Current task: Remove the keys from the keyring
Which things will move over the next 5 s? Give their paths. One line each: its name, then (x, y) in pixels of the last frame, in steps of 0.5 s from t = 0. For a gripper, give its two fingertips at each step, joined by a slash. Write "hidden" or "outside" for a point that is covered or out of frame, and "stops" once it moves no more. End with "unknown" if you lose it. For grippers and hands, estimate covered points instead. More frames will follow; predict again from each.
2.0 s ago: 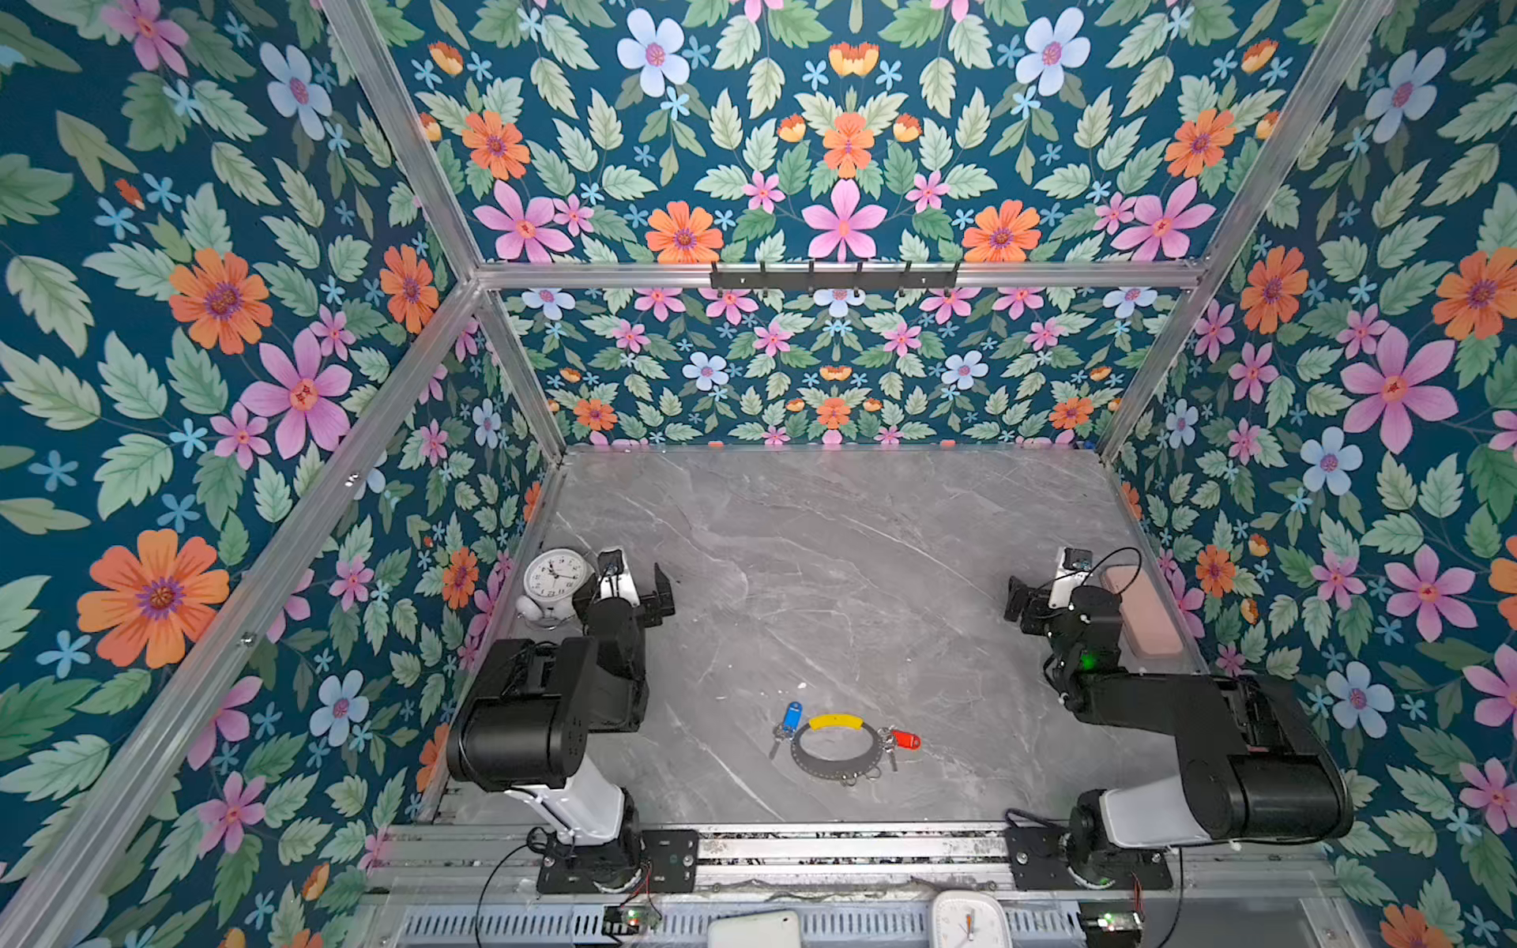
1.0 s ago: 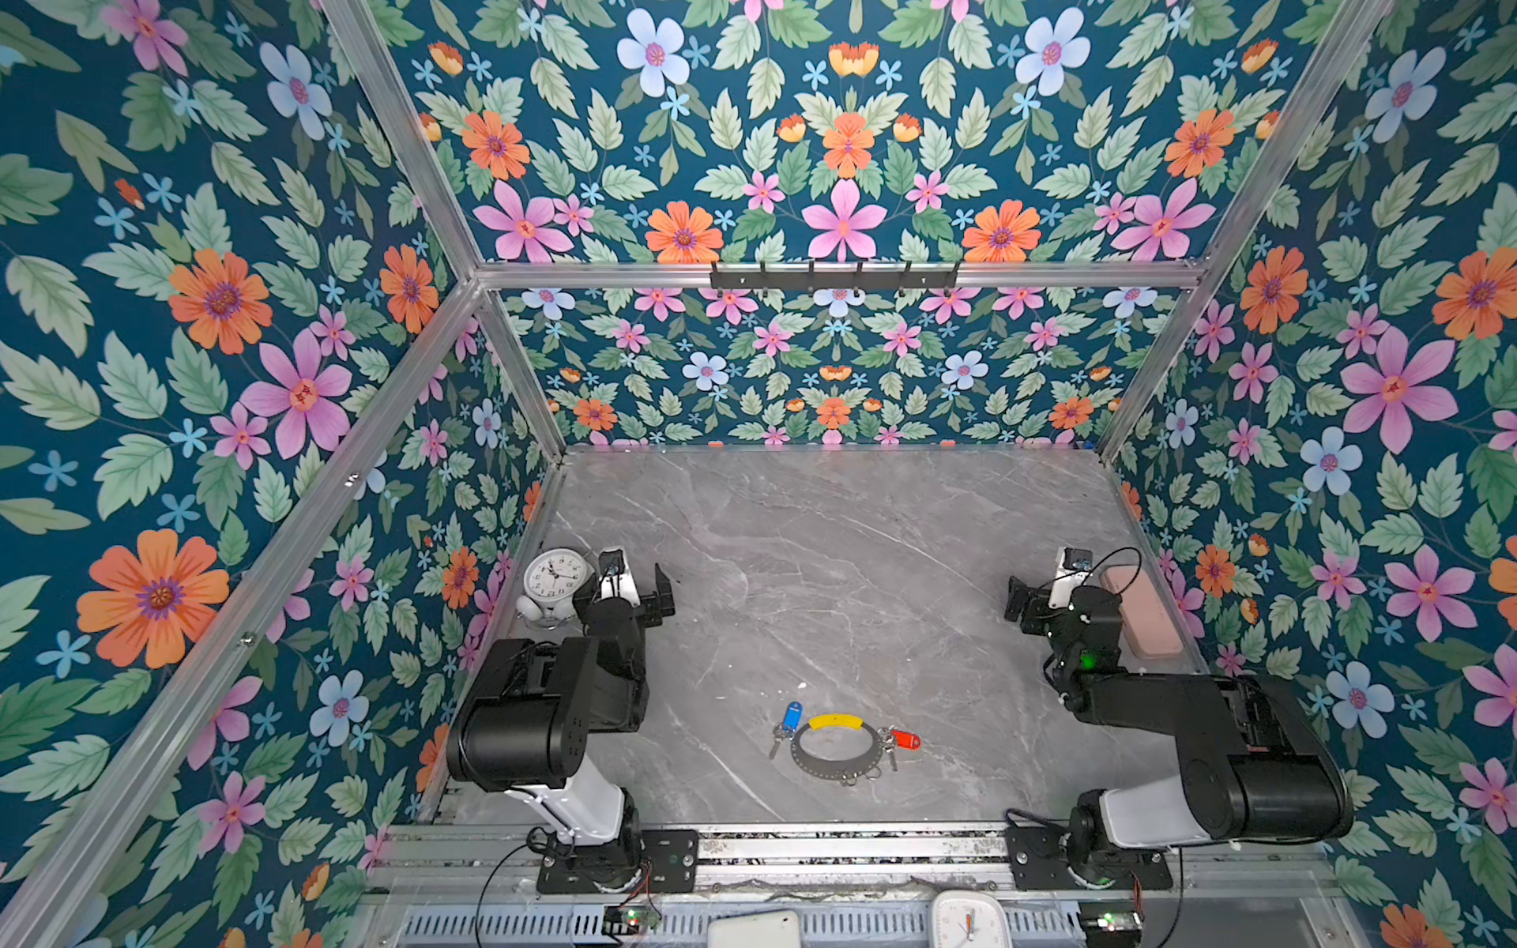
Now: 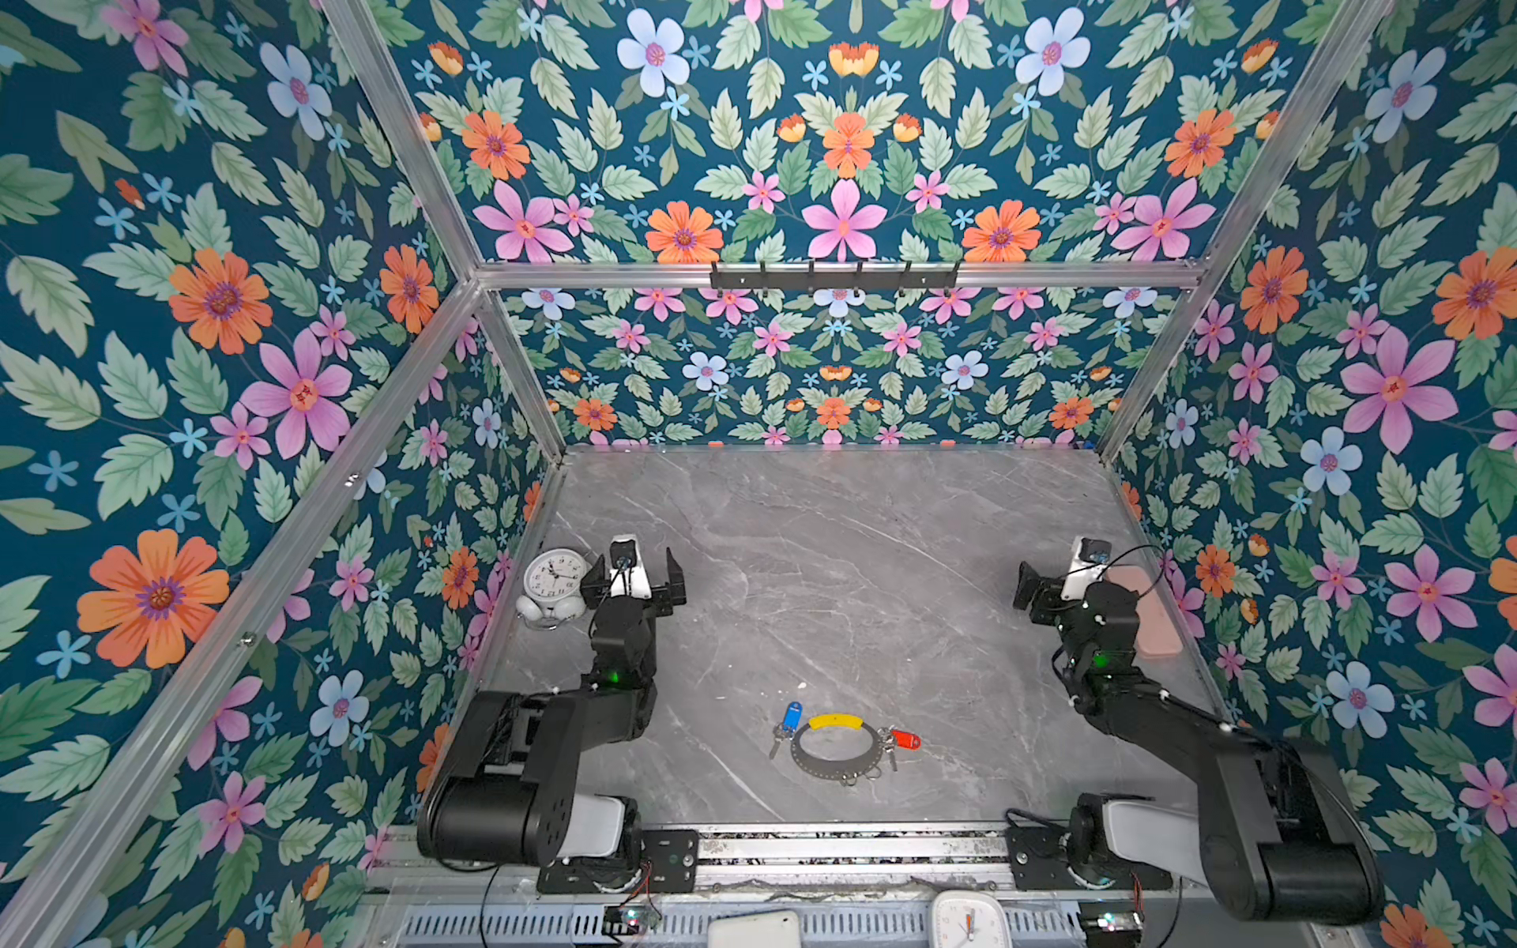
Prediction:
robot's left gripper: (600, 557)/(661, 550) (563, 565)/(612, 527) (606, 580)/(641, 547) (707, 624)/(740, 612) (736, 651)/(767, 643) (747, 653)/(776, 647) (755, 659)/(785, 652) (766, 656)/(795, 651) (794, 663)/(821, 666) (820, 693)/(844, 702) (828, 718)/(844, 724)
robot's right gripper: (1026, 563)/(1084, 572) (1053, 545)/(1102, 583) (991, 574)/(1030, 601) (907, 681)/(936, 676) (880, 722)/(895, 715) (883, 727)/(894, 721) (885, 735)/(893, 730) (887, 729)/(887, 729) (879, 709)/(879, 708) stops

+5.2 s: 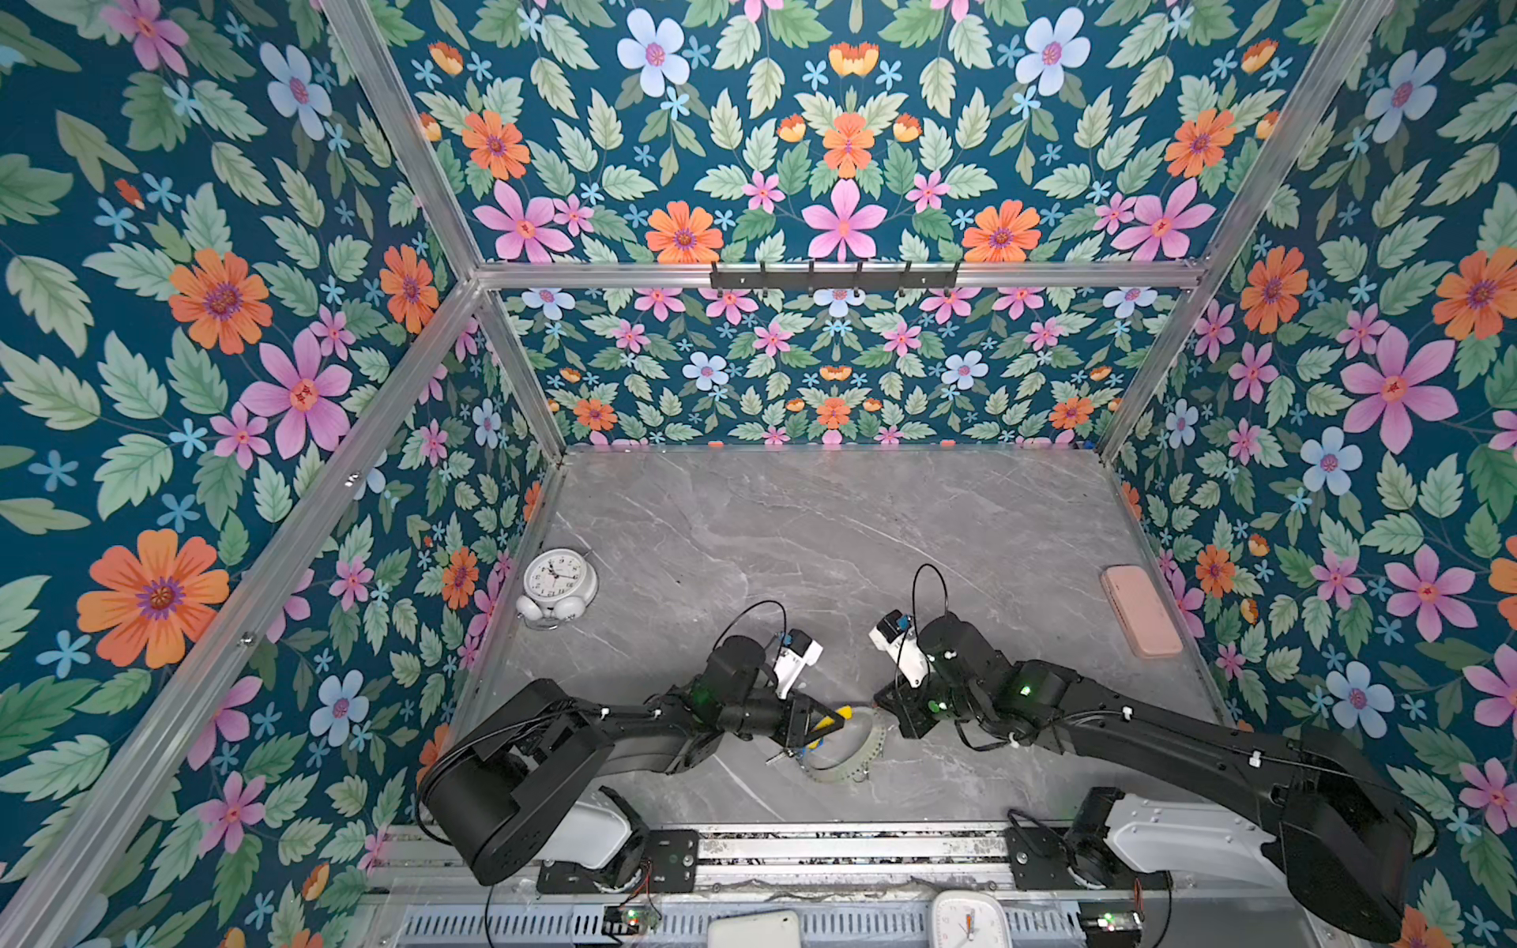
large metal keyring with yellow grip: (841, 744) (849, 735) (845, 690) (841, 645) (837, 600) (841, 599) stops
key with blue tag: (794, 747) (827, 756) (833, 723) (838, 690) (844, 656) (848, 661) stops
robot's left gripper: (836, 718)/(842, 722) (844, 711)/(845, 712) (842, 648)/(843, 648) (819, 597)/(821, 597) (819, 585)/(821, 584) (827, 587)/(829, 586) stops
robot's right gripper: (877, 701)/(878, 701) (868, 691)/(882, 681) (872, 666)/(890, 652) (861, 665)/(876, 651) (846, 668)/(862, 655) (844, 665)/(860, 652) (850, 659)/(858, 652) stops

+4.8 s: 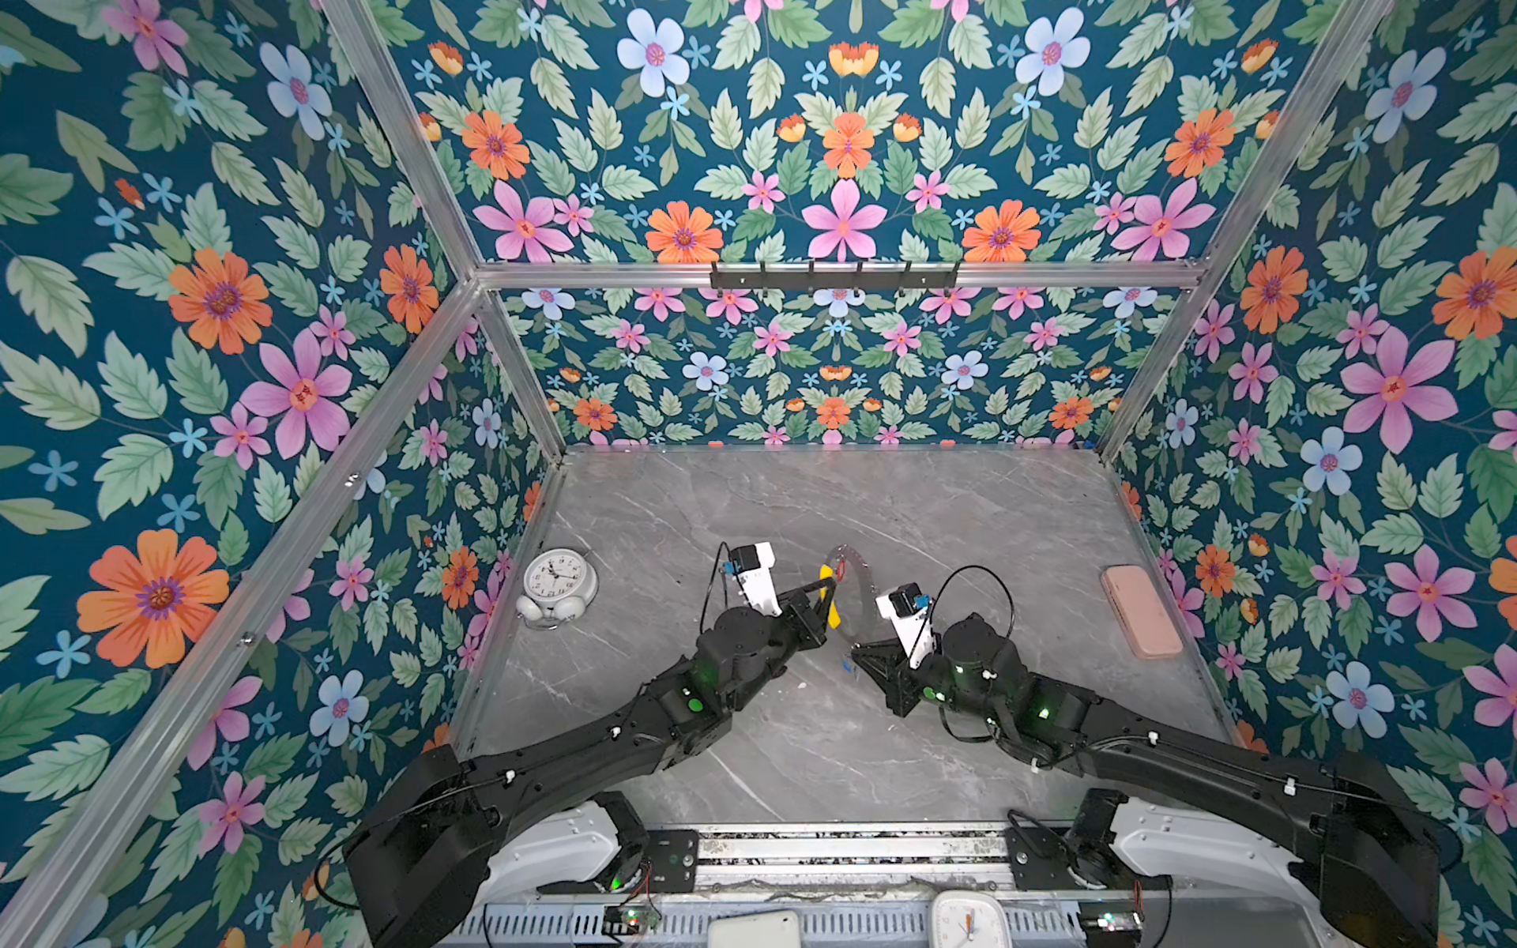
large metal keyring with yellow grip: (849, 597) (849, 595) (847, 595) (841, 599) (841, 627) (840, 642) (853, 674) (863, 692) (862, 692) (859, 694) (860, 680)
key with blue tag: (858, 659) (858, 657) (856, 656) (865, 646) (867, 627) (864, 623) (866, 650) (864, 669) (858, 671) (856, 671) (864, 657)
key with red tag: (839, 571) (841, 571) (839, 573) (827, 576) hidden hidden (872, 732) (864, 730) (851, 726) (847, 731) (862, 734)
robot's left gripper: (831, 583)/(833, 583) (831, 583)/(832, 583) (829, 584)/(830, 583) (829, 594)/(838, 591) (817, 619)/(839, 616) (809, 624)/(839, 632) (841, 630)/(853, 647) (853, 642)/(860, 654) (860, 645)/(863, 653) (862, 649)/(862, 650) (860, 632)/(860, 633)
robot's right gripper: (854, 655)/(858, 651) (856, 652)/(857, 652) (863, 650)/(863, 649) (870, 637)/(871, 636) (871, 616)/(872, 616) (876, 600)/(876, 600) (868, 643)/(868, 642) (867, 655)/(867, 655) (866, 653)/(866, 652) (864, 654)/(864, 653) (872, 644)/(874, 626)

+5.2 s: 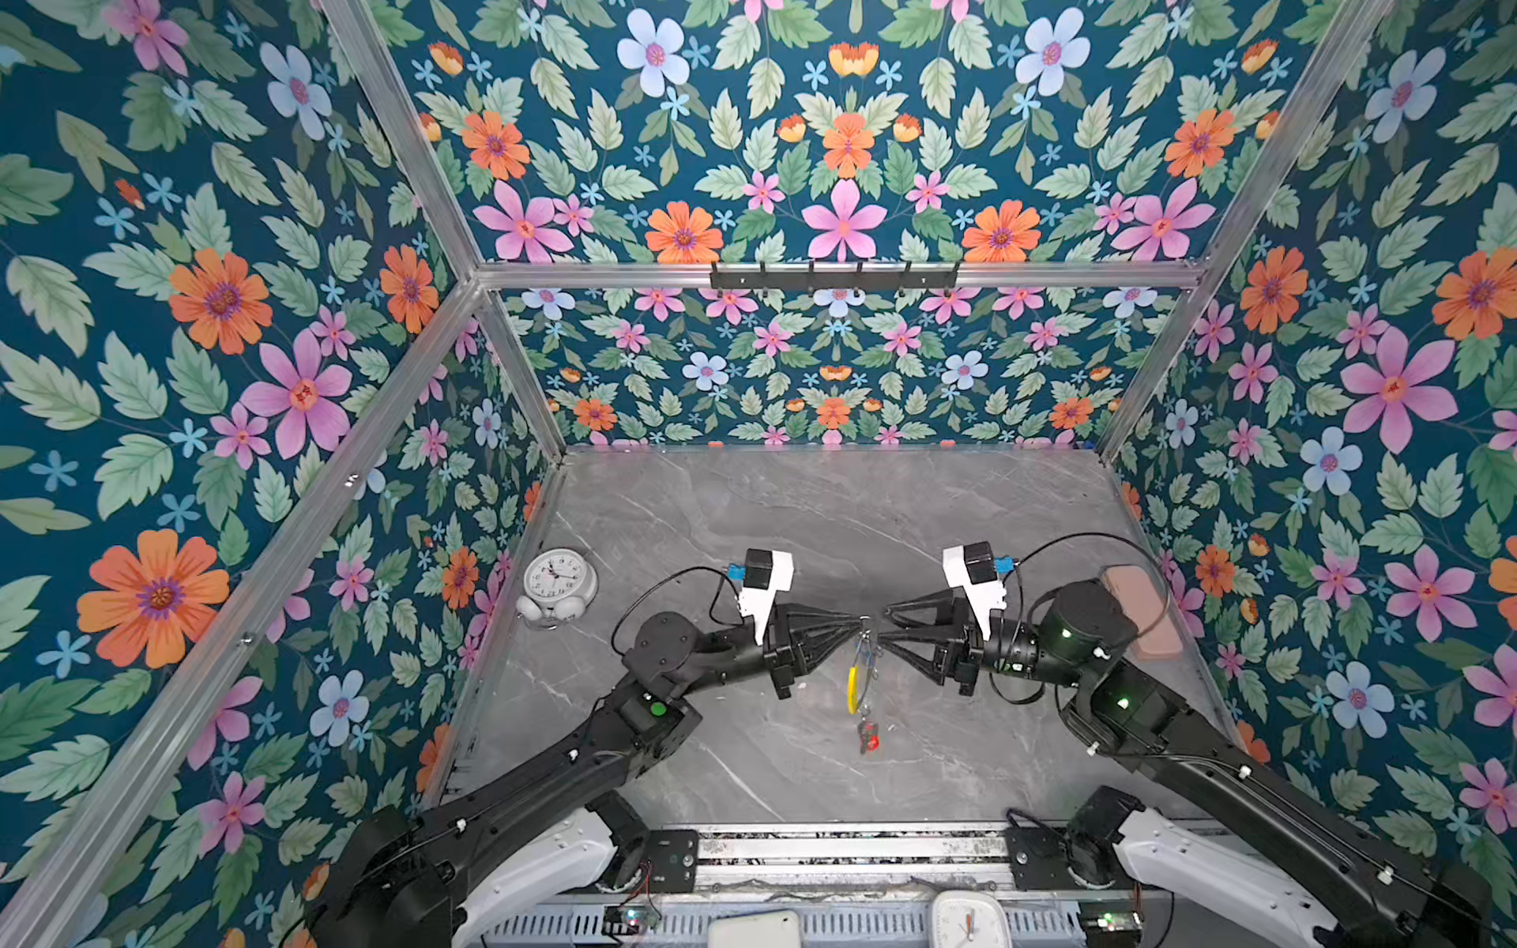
large metal keyring with yellow grip: (860, 673) (861, 661) (867, 650) (866, 657) (865, 665) (878, 670) (879, 702) (866, 695) (863, 685) (861, 678) (861, 666)
key with red tag: (870, 735) (845, 713) (846, 687) (855, 696) (865, 708) (874, 702) (868, 755) (857, 736) (852, 718) (854, 715) (855, 702)
robot's left gripper: (859, 620)/(860, 620) (864, 603)/(864, 603) (862, 598)/(862, 598) (865, 596)/(865, 596) (858, 595)/(863, 617) (858, 621)/(864, 638) (866, 643)/(869, 653) (871, 652)/(872, 656) (874, 655)/(874, 655) (870, 643)/(870, 643) (865, 614)/(865, 614)
robot's right gripper: (879, 635)/(883, 612) (876, 609)/(878, 591) (875, 605)/(875, 601) (876, 601)/(876, 601) (879, 620)/(879, 620) (885, 634)/(885, 633) (883, 657)/(883, 656) (880, 655)/(880, 655) (877, 649)/(877, 648) (891, 647)/(893, 630) (898, 610)/(900, 591)

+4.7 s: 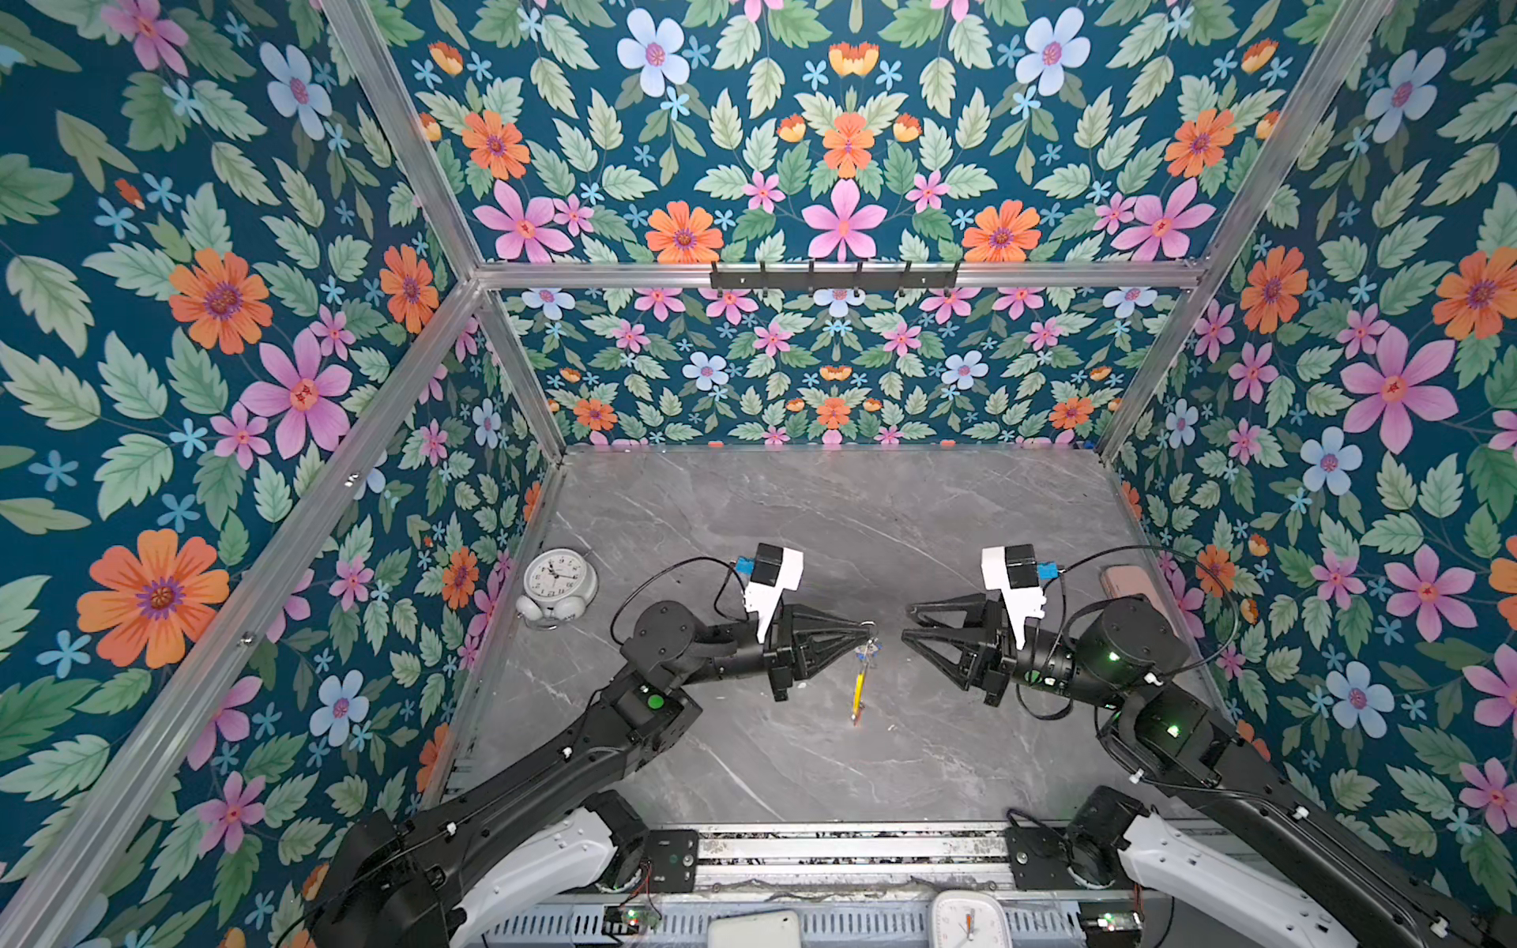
large metal keyring with yellow grip: (860, 675) (862, 659) (863, 645) (863, 645) (873, 653) (887, 675) (895, 687) (892, 687) (889, 688) (886, 672) (880, 644)
key with red tag: (856, 716) (854, 693) (853, 673) (853, 675) (862, 693) (880, 725) (887, 729) (882, 721) (882, 730) (878, 717) (866, 685)
robot's left gripper: (866, 630)/(866, 630) (866, 607)/(866, 607) (867, 602)/(867, 602) (867, 602)/(867, 602) (864, 593)/(865, 614) (860, 608)/(865, 632) (873, 629)/(876, 647) (877, 642)/(878, 649) (878, 648)/(879, 650) (872, 639)/(872, 639) (859, 606)/(859, 606)
robot's right gripper: (904, 631)/(908, 610) (889, 606)/(890, 588) (878, 605)/(878, 597) (876, 601)/(876, 600) (878, 606)/(878, 605) (891, 629)/(891, 628) (888, 651)/(888, 650) (887, 649)/(887, 648) (885, 648)/(885, 647) (889, 641)/(893, 620) (887, 640)/(897, 614)

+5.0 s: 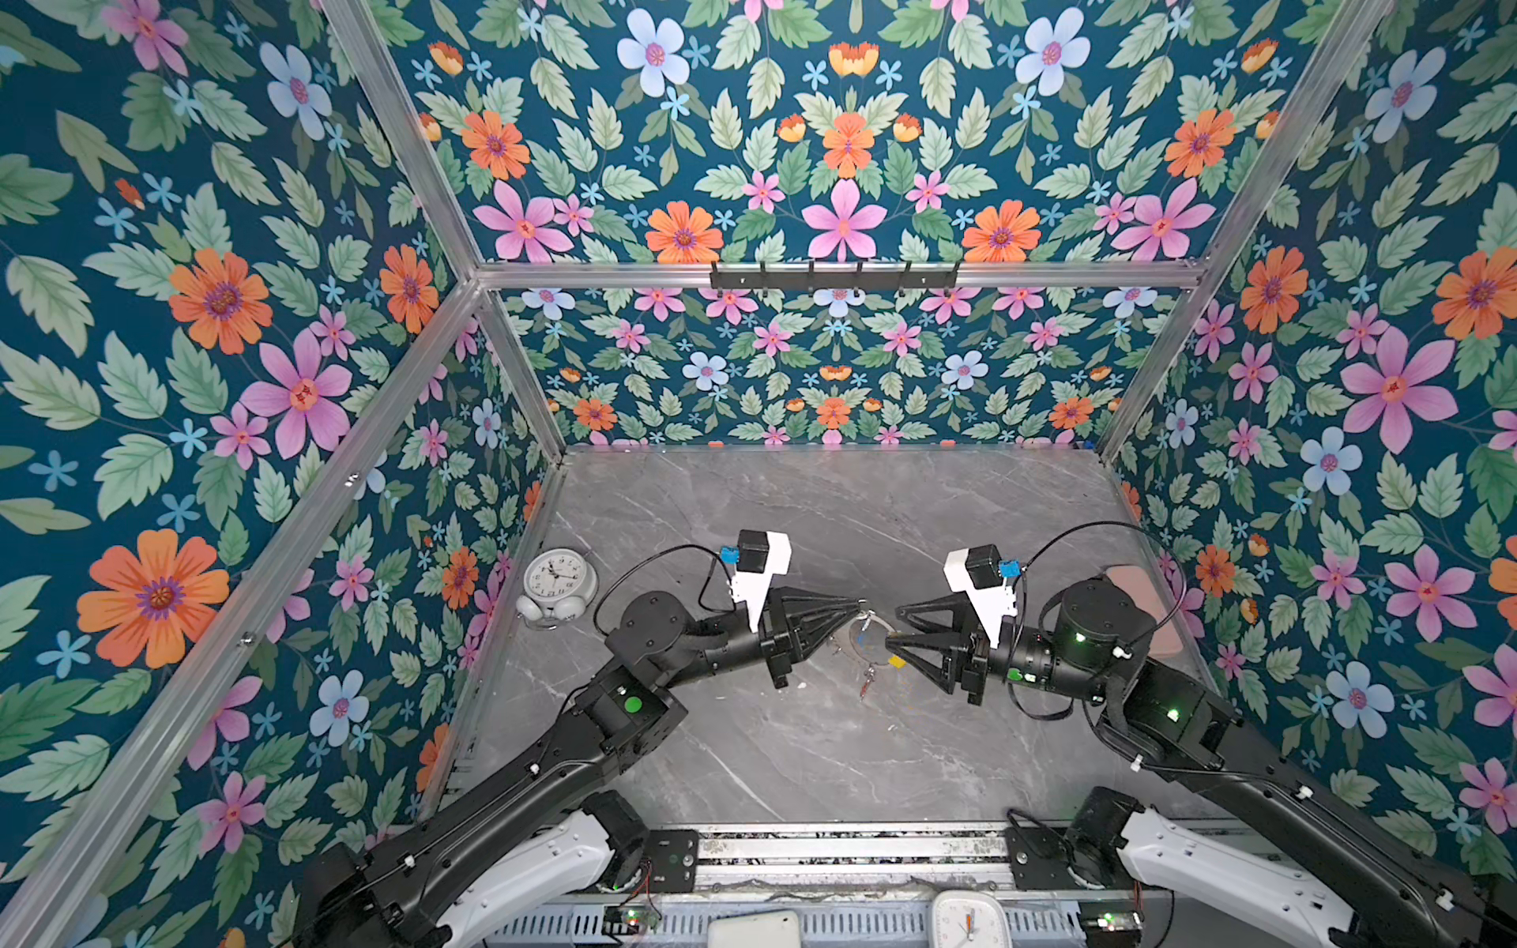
large metal keyring with yellow grip: (879, 642) (873, 630) (863, 627) (865, 621) (864, 617) (861, 627) (858, 656) (863, 674) (856, 678) (860, 680) (865, 687)
key with blue tag: (860, 626) (855, 617) (854, 605) (855, 598) (855, 594) (855, 604) (861, 636) (856, 650) (859, 652) (862, 656) (870, 659)
key with red tag: (865, 683) (862, 672) (857, 672) (863, 664) (866, 659) (858, 675) (855, 709) (868, 731) (827, 699) (839, 701) (865, 732)
robot's left gripper: (858, 605)/(859, 605) (853, 594)/(853, 594) (852, 585)/(852, 585) (853, 579)/(854, 579) (851, 571)/(851, 571) (851, 583)/(851, 583) (849, 604)/(849, 604) (858, 621)/(858, 622) (859, 631)/(859, 631) stops
robot's right gripper: (887, 641)/(897, 615) (877, 632)/(889, 611) (871, 626)/(872, 624) (877, 617)/(878, 615) (872, 618)/(874, 616) (865, 633)/(867, 631) (872, 676)/(880, 648) (881, 632)/(884, 606) (874, 640)/(874, 621) stops

